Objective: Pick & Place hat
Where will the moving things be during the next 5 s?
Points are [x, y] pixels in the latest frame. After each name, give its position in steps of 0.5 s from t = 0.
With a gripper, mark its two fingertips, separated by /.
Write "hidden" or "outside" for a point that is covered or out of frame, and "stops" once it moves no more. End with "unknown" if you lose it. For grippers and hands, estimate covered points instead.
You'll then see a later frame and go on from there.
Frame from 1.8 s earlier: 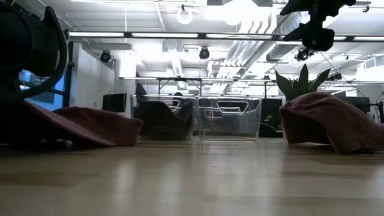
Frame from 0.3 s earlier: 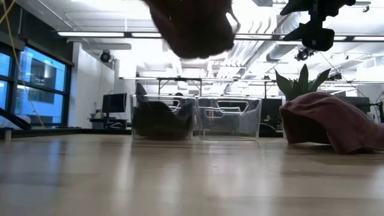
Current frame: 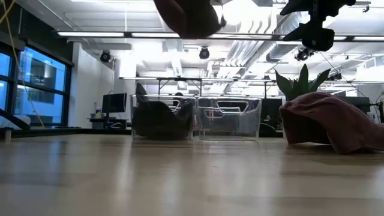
maroon baseball cap: [189, 9] [216, 18] [219, 26] [223, 34] [226, 42] [223, 44] [222, 51] [222, 49] [222, 46] [221, 43] [218, 34]
robot's left gripper: outside outside [184, 4]/[184, 4] [183, 16]/[183, 16] [186, 29]/[186, 29] [183, 46]/[183, 46] [183, 51]/[183, 51] [178, 45]/[178, 45] [174, 28]/[174, 28] [182, 28]/[182, 28] [182, 25]/[182, 25]
robot's right gripper: [281, 15]/[283, 39] [281, 15]/[283, 39] [281, 15]/[283, 39] [282, 15]/[283, 38] [280, 17]/[281, 39] [278, 19]/[280, 41] [278, 19]/[280, 41] [281, 16]/[278, 38] [262, 15]/[266, 33] outside/[256, 6] [259, 7]/[265, 20]

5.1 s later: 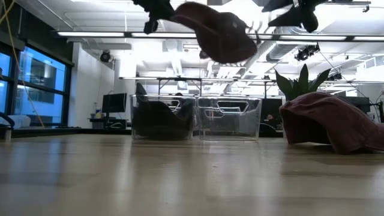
maroon baseball cap: [217, 32] [213, 23] [204, 29] [213, 8] [217, 6] [222, 5] [225, 3] [226, 4] [228, 5] [228, 4] [229, 2]
robot's left gripper: [180, 20]/[180, 20] [177, 10]/[177, 10] [168, 14]/[168, 14] outside outside outside outside outside outside outside outside
robot's right gripper: [261, 12]/[268, 24] [260, 13]/[264, 26] [264, 25]/[269, 34] [258, 43]/[262, 45] [242, 14]/[247, 16] outside/[236, 2] outside/[232, 12] outside outside/[255, 12] [243, 8]/[248, 21] outside/[237, 15]

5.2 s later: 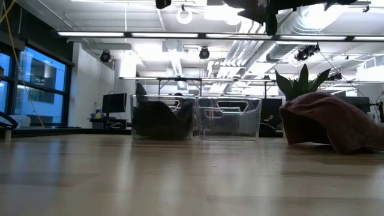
maroon baseball cap: [229, 1] [226, 11] [223, 22] [223, 35] [235, 53] [236, 63] [228, 72] [234, 76] [239, 82] [234, 86] [232, 96]
robot's left gripper: outside outside outside outside [159, 6]/outside [156, 8]/outside stops
robot's right gripper: outside/[237, 11] [235, 5]/[235, 5] [235, 7]/[235, 7] [237, 21]/[237, 21] [238, 29]/[238, 29] [223, 43]/[223, 43] [224, 50]/[224, 50] [229, 63]/[229, 63] [233, 61]/[233, 61] [228, 66]/[228, 66] [226, 78]/[226, 78]

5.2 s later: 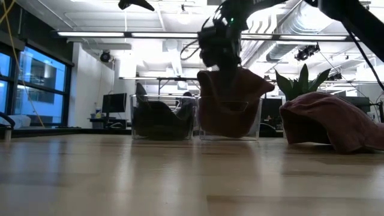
maroon baseball cap: [232, 101] [226, 103] [220, 105] [217, 109] stops
robot's left gripper: [155, 9]/outside [155, 9]/outside [153, 11]/outside [152, 12]/outside [152, 12]/outside outside [131, 8]/outside [104, 18]/outside [101, 47]/[107, 27] [97, 58]/[105, 38] [95, 59]/[103, 40]
robot's right gripper: [227, 88]/[227, 88] [219, 90]/[219, 90] [213, 89]/[214, 89] [211, 89]/[217, 87] [210, 72]/[216, 75] [208, 16]/[213, 26] outside [254, 9]/[259, 25] [285, 36]/[292, 54] [290, 59]/[300, 76] [274, 63]/[291, 68]

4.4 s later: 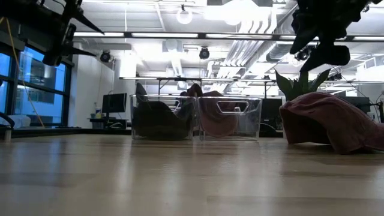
maroon baseball cap: [333, 124] [333, 124] [333, 124] [333, 124] [333, 124] [335, 125] [337, 127] [342, 127] stops
robot's left gripper: [99, 55]/[106, 35] [95, 59]/[103, 39] [95, 59]/[103, 39] [94, 56]/[101, 35] stops
robot's right gripper: [291, 54]/[299, 71] [278, 64]/[294, 71] [268, 79]/[290, 76] [282, 96]/[308, 88] [288, 100]/[316, 89] [289, 110]/[317, 99] [294, 129]/[320, 114] [309, 128]/[332, 110] [343, 131]/[357, 117] [340, 114]/[340, 114] [326, 80]/[327, 80]

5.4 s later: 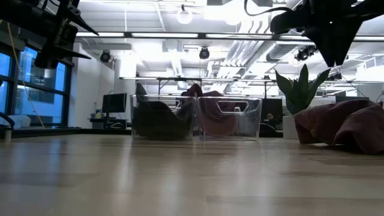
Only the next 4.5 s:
maroon baseball cap: [344, 126] [344, 126] [344, 127] [337, 124] [317, 107] [300, 76] [284, 46] [275, 27] [270, 27] [269, 28]
robot's left gripper: [91, 58]/[99, 36] [91, 58]/[99, 36] [91, 58]/[99, 36] [91, 58]/[99, 36] [91, 58]/[99, 37] [92, 58]/[100, 37] [92, 58]/[100, 37] [105, 50]/[111, 29] [143, 42]/[144, 19] [174, 8]/outside
robot's right gripper: [334, 67]/[340, 66] [351, 95]/[383, 85] [350, 125]/outside [361, 129]/[363, 129] [333, 105]/[334, 105] [316, 79]/[316, 79] [298, 49]/[298, 49] [285, 29]/[285, 29] [279, 32]/[279, 32] [281, 27]/[281, 27]

